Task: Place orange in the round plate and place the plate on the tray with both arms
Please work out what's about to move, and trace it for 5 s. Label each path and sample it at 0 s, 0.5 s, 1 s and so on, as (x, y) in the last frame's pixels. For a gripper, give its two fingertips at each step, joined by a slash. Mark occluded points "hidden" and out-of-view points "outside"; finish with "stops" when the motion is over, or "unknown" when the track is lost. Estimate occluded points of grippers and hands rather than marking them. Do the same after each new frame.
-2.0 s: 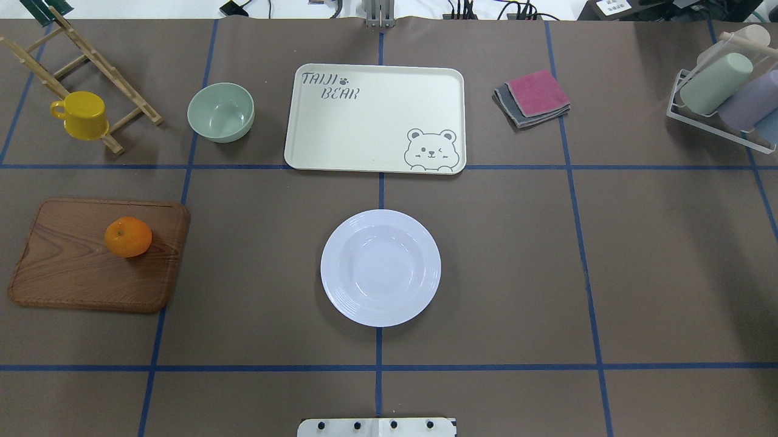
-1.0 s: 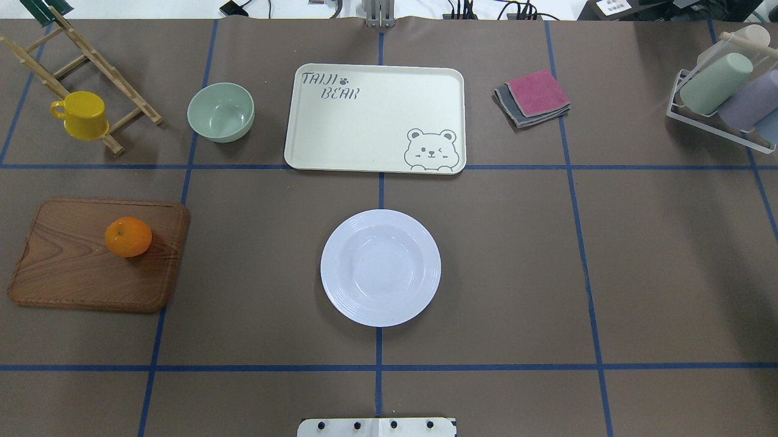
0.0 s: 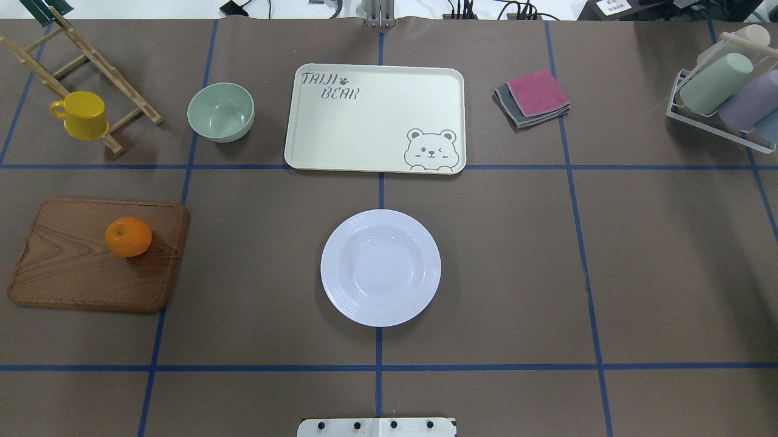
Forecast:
robot's left gripper: outside outside outside/(32, 190) (49, 189)/(86, 216) (78, 207)/(115, 235) (89, 211)/(125, 238) (99, 219)/(133, 247) (104, 219)/(138, 246) (108, 222)/(142, 249) stops
robot's right gripper: outside outside outside (777, 181)/outside (774, 183)/outside (771, 184)/outside (764, 187)/outside stops

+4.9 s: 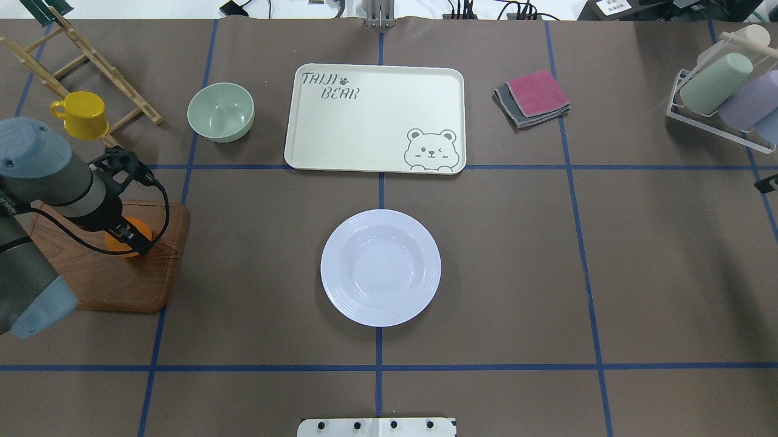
orange: (128, 237) (129, 237) (185, 231) (249, 225) (331, 229) (365, 245) (379, 257) stops
robot's left gripper: (113, 223)/(146, 249) (114, 223)/(146, 248) (136, 222)/(162, 242) (220, 207)/(253, 221) (318, 220)/(355, 230) (358, 235)/(394, 246) (362, 252)/(397, 264) (363, 254)/(397, 266) (362, 254)/(398, 266) (357, 249)/(400, 264) (287, 233)/(332, 251)
robot's right gripper: (758, 189)/outside (755, 188)/outside (753, 185)/(776, 157) (750, 181)/(774, 152) (750, 181)/(774, 153) (750, 181)/(774, 153) (750, 182)/(774, 154) (749, 183)/(773, 155) (749, 183)/(773, 155) (747, 183)/(771, 155) (721, 177)/(747, 151)

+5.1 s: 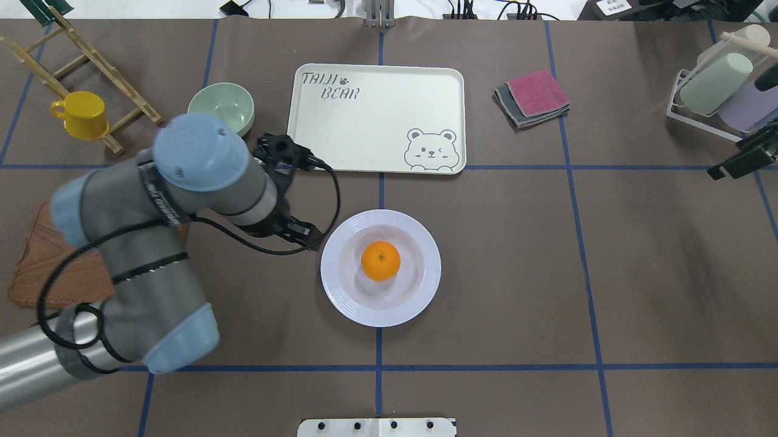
robot's left gripper: (267, 224)/(311, 243) (151, 185)/(192, 206) (77, 161)/(112, 185) (52, 149)/(86, 174) (38, 152)/(74, 175) stops
robot's right gripper: (709, 176)/(735, 151) (614, 186)/(647, 164) (506, 222)/(544, 207) (435, 235)/(476, 232) (414, 239)/(454, 244) (401, 241)/(438, 251) (395, 233)/(425, 252) (409, 235)/(432, 259) (426, 245)/(448, 270) (425, 259)/(447, 282) (427, 258)/(447, 283)

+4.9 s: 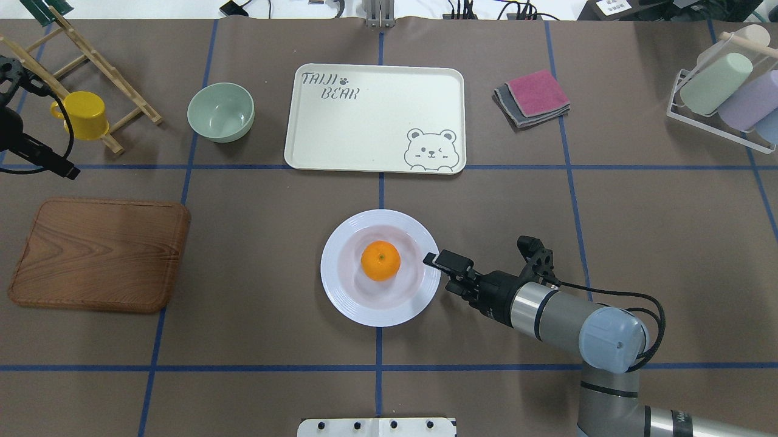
orange: (381, 261) (381, 261) (380, 261) (379, 260) (377, 259) (377, 257) (377, 248) (373, 229) (371, 199) (376, 152) (375, 120)
round white plate: (381, 267) (381, 267) (380, 267) (379, 267) (378, 266) (378, 265) (377, 263) (375, 248) (375, 217) (378, 167) (376, 134)
robot's right gripper: (426, 258)/(447, 283) (427, 259)/(446, 284) (418, 261)/(435, 282) (409, 262)/(424, 280) (413, 269)/(419, 276) (414, 266)/(420, 274) (416, 266)/(420, 271) (415, 256)/(417, 258) (414, 237)/(415, 239) (420, 183)/(421, 185) (402, 145)/(403, 147)

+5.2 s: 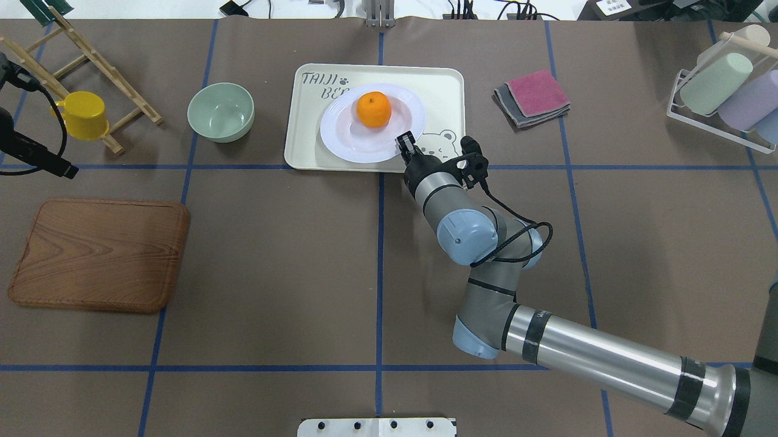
robot's left gripper: (34, 151)/(73, 173) (34, 151)/(73, 173) (34, 151)/(73, 172) (35, 150)/(74, 172) (36, 147)/(75, 170) (37, 146)/(76, 169) (36, 146)/(75, 169) (34, 147)/(73, 170) (33, 147)/(72, 170) (33, 147)/(71, 171) outside/(21, 164)
robot's right gripper: (401, 140)/(402, 142) (401, 138)/(402, 141) (399, 130)/(407, 152) (404, 137)/(416, 172) (401, 164)/(430, 185) (464, 135)/(500, 138) (606, 135)/(639, 124) (687, 154)/(717, 133) (742, 144)/(772, 120) (759, 159)/outside (758, 163)/outside

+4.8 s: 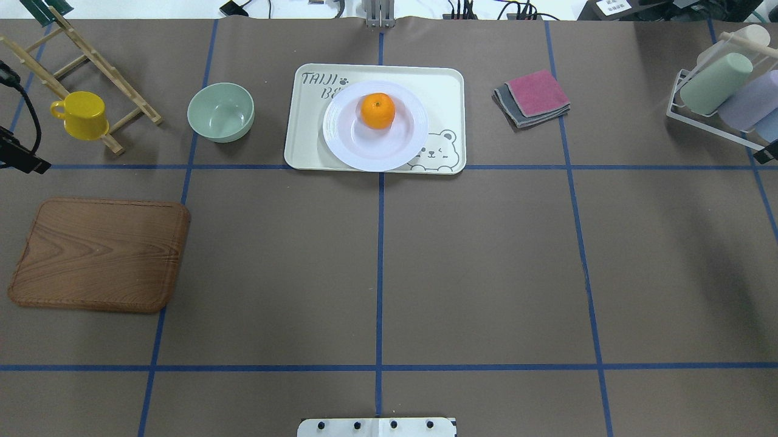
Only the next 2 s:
robot's left gripper: (10, 138)/(45, 168) outside/(1, 161) outside outside outside/(0, 154)

